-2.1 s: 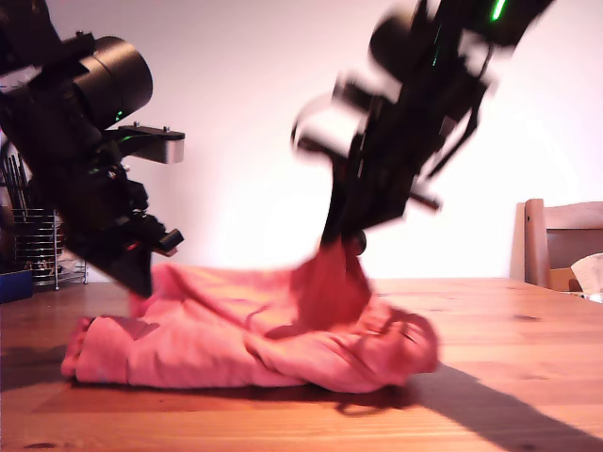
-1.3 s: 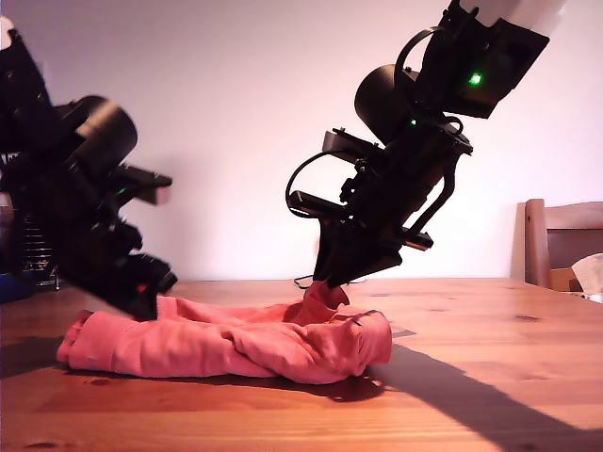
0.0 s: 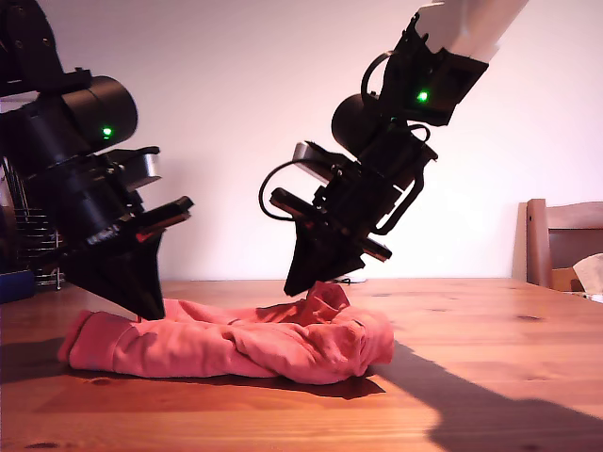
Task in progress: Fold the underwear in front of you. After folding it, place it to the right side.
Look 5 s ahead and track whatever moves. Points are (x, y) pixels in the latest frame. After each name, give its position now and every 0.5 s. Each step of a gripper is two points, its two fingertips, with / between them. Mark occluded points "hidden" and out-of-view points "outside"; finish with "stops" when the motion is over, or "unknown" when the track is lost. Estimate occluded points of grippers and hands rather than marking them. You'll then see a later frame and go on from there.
pink underwear: (236, 340) (232, 342) (209, 347) (188, 356) (193, 360) (198, 364) (199, 364) (200, 364) (203, 364) (206, 364) (199, 363)
robot's left gripper: (164, 322)/(164, 322) (154, 370)/(154, 370) (130, 378)/(131, 378) (109, 389)/(109, 389) (86, 371)/(86, 371) (138, 330)/(138, 331) (137, 351)/(137, 351) (154, 356)/(154, 355) (140, 365)/(140, 365) (117, 380)/(118, 380) (122, 372)/(123, 372)
robot's right gripper: (284, 296)/(285, 296) (313, 308)/(314, 309) (322, 326)/(323, 327) (311, 346)/(312, 346) (333, 365)/(334, 365) (292, 385)/(293, 385) (273, 334)/(274, 334) (246, 289)/(247, 289) (270, 347)/(271, 347) (276, 353)/(277, 353) (278, 367)/(279, 367)

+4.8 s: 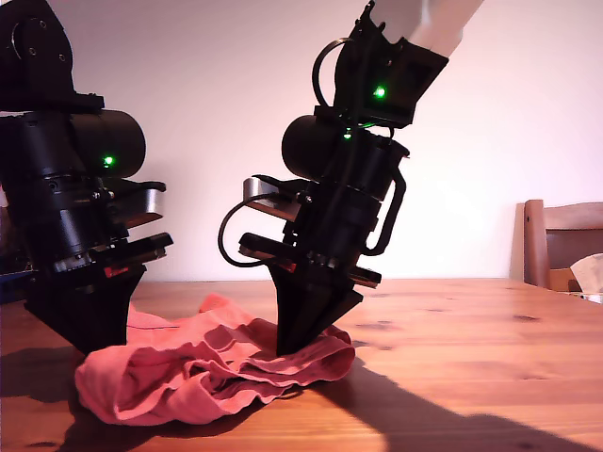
pink underwear: (207, 363) (182, 366) (176, 374) (233, 377) (296, 378) (298, 379) (294, 378) (294, 378) (294, 378) (300, 379) (305, 381)
robot's left gripper: (117, 377)/(117, 377) (130, 367)/(131, 367) (165, 370)/(166, 370) (194, 374)/(194, 374) (251, 379)/(252, 379) (222, 342)/(223, 342) (195, 335)/(221, 317) (127, 370)/(211, 327) (143, 404)/(234, 361) (179, 425)/(273, 382) (187, 428)/(283, 385)
robot's right gripper: (281, 364)/(282, 364) (242, 382)/(243, 382) (240, 398)/(242, 398) (312, 392)/(313, 392) (375, 389)/(376, 389) (377, 298)/(377, 298) (401, 282)/(432, 296) (436, 354)/(477, 368) (439, 348)/(479, 362) (441, 332)/(483, 349) (416, 345)/(466, 370)

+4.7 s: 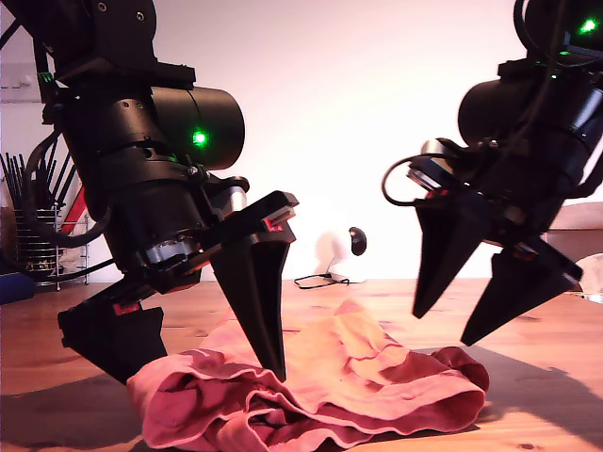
pink underwear: (303, 380) (306, 381) (306, 381) (306, 381) (306, 381) (306, 381) (303, 381) (299, 381) (294, 393) (295, 399) (302, 387)
robot's left gripper: (187, 427)/(283, 384) (189, 429)/(284, 385) (189, 429)/(285, 385) (189, 429)/(284, 385) (189, 429)/(284, 385) (189, 429)/(284, 385) (189, 429)/(284, 386) (184, 431)/(281, 388) outside/(266, 435) outside (247, 390)/(257, 379)
robot's right gripper: (418, 320)/(462, 345) (415, 360)/(466, 385) (414, 356)/(465, 381) (402, 333)/(451, 359) (421, 331)/(470, 349) (426, 349)/(475, 367) (421, 363)/(472, 386) (405, 366)/(458, 394) (427, 401)/(452, 412) (494, 429)/(498, 430) (505, 388)/(509, 391)

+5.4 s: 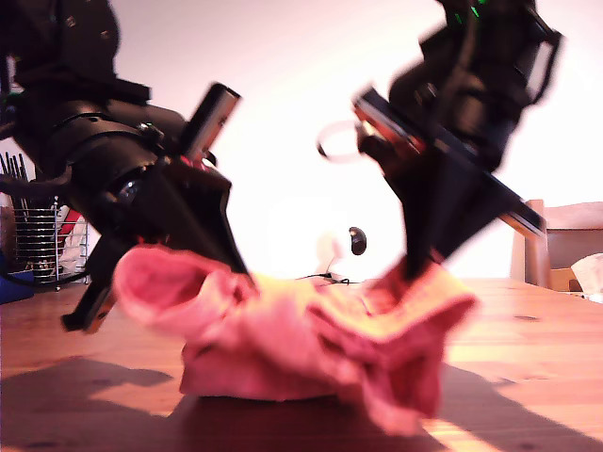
pink underwear: (303, 330) (318, 339) (314, 333) (308, 332) (303, 329) (305, 324) (305, 323) stops
robot's left gripper: (251, 315)/(257, 305) (258, 307)/(264, 299) (267, 282)/(272, 274) (250, 288)/(255, 280) (253, 279)/(258, 271) (257, 270)/(261, 261) (259, 268)/(263, 259) (259, 268)/(264, 259) (261, 267)/(265, 258) (262, 265)/(266, 256) (266, 262)/(270, 253)
robot's right gripper: (410, 287)/(413, 289) (426, 281)/(464, 296) (332, 246)/(352, 263) (319, 221)/(339, 234) (422, 204)/(445, 208) (406, 289)/(425, 265) (367, 384)/(397, 335) (365, 324)/(395, 269) (293, 306)/(338, 254) (249, 249)/(315, 218) (273, 290)/(339, 267)

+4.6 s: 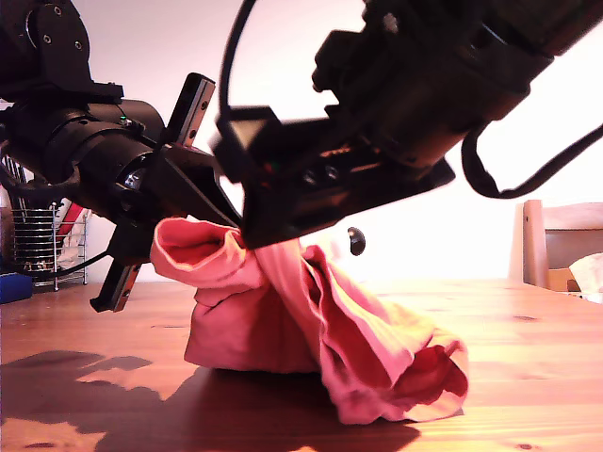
pink underwear: (307, 320) (309, 320) (314, 315) (325, 317) (331, 330) (351, 351) (363, 366) (339, 361) (316, 355) (315, 351) (332, 347)
robot's left gripper: (262, 265)/(266, 256) (267, 261)/(271, 252) (280, 241)/(284, 232) (292, 240)/(296, 230) (287, 238)/(291, 228) (272, 203)/(276, 185) (249, 299)/(258, 286) (246, 344)/(255, 337) (250, 353)/(260, 346) (234, 363)/(243, 357) (228, 365)/(235, 361)
robot's right gripper: (241, 246)/(312, 222) (277, 285)/(342, 262) (271, 267)/(331, 248) (300, 333)/(341, 309) (323, 336)/(327, 334) (362, 383)/(364, 380) outside (328, 261)/(330, 262) (349, 293)/(351, 294) (348, 396)/(350, 396) (350, 348)/(352, 349)

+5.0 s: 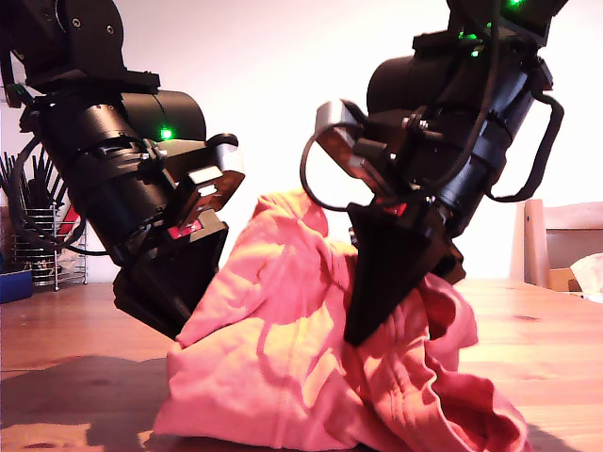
pink underwear: (332, 347) (328, 371) (323, 369) (326, 371) (342, 376) (366, 362) (373, 367) (367, 368) stops
robot's left gripper: (228, 365)/(235, 361) (219, 280)/(225, 274) (248, 232)/(253, 224) (278, 289)/(283, 281) (277, 363)/(279, 362) (278, 365)/(279, 364) (270, 378)/(270, 377) (258, 378)/(259, 378) (250, 265)/(250, 264) (232, 270)/(232, 270) (226, 268)/(226, 268)
robot's right gripper: (350, 348)/(352, 349) (340, 388)/(343, 390) (336, 382)/(339, 384) (336, 383)/(339, 384) (342, 345)/(344, 347) (367, 311)/(381, 312) (406, 296)/(418, 294) (371, 232)/(372, 233) (343, 246)/(344, 246) (356, 181)/(357, 181) (358, 249)/(359, 249)

